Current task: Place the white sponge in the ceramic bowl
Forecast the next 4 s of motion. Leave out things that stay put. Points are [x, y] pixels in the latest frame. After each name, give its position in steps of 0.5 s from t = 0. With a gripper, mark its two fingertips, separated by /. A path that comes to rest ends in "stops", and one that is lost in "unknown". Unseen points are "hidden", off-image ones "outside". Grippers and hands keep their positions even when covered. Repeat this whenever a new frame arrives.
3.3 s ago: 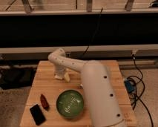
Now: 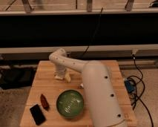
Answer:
white sponge: [60, 77] [60, 77] [60, 77] [60, 77] [60, 76] [61, 82] [63, 88] [65, 95] [66, 100]
robot's right gripper: [69, 83]/[57, 78] [68, 81]/[55, 77] [68, 79]/[55, 75] [64, 78]/[59, 76] [61, 76]/[60, 76] [61, 81]/[60, 81] [64, 87]/[63, 87] [69, 96]/[64, 94] [75, 103]/[61, 96]

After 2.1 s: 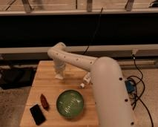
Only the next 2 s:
white sponge: [59, 76] [62, 83] [64, 90] [66, 96] [67, 101]
robot's right gripper: [61, 77]/[60, 76] [61, 82]/[60, 82] [65, 88]/[64, 88] [70, 98]/[63, 95] [76, 104]/[60, 96]

